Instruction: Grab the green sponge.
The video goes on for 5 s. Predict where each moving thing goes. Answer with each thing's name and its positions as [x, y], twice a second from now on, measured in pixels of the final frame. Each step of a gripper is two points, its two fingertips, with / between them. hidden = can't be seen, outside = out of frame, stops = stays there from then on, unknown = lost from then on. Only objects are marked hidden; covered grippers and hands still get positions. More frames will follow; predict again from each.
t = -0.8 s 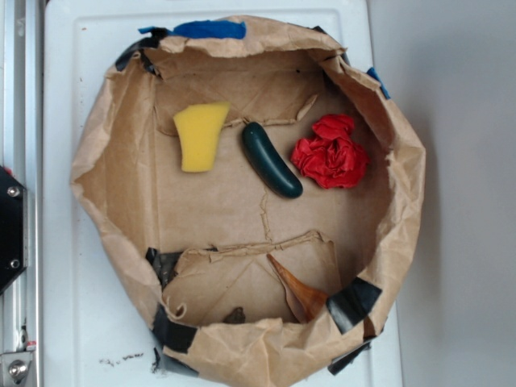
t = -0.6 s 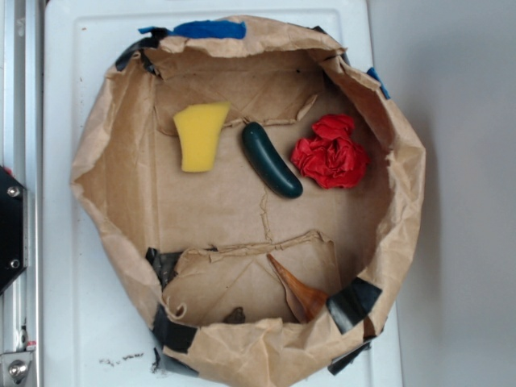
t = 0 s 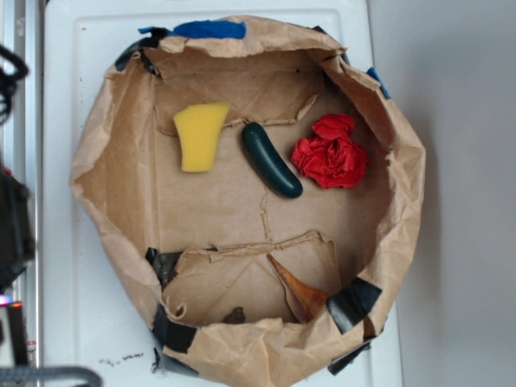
robot's right gripper: outside [99, 201]/[106, 321] [102, 159]/[121, 265] [77, 155]/[108, 258] [100, 153]/[138, 251] [194, 152]/[260, 222] [188, 169]/[261, 215] [165, 171]/[238, 216] [170, 166]/[240, 210] [171, 146]/[234, 185] [191, 147]/[253, 184]

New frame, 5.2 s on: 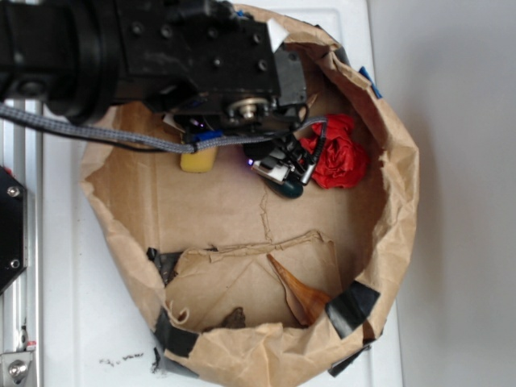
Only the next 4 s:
yellow sponge: [200, 135] [200, 137] [200, 137] [202, 135] [205, 137] [206, 142] [208, 146] [228, 144] [262, 137]
robot's right gripper: [190, 148]/[252, 185] [155, 148]/[217, 192] [145, 143]/[207, 183] [157, 142]/[216, 175] [170, 148]/[217, 174] [184, 155]/[217, 176] [179, 164]/[205, 188] [201, 161]/[216, 196] [232, 162]/[248, 203]

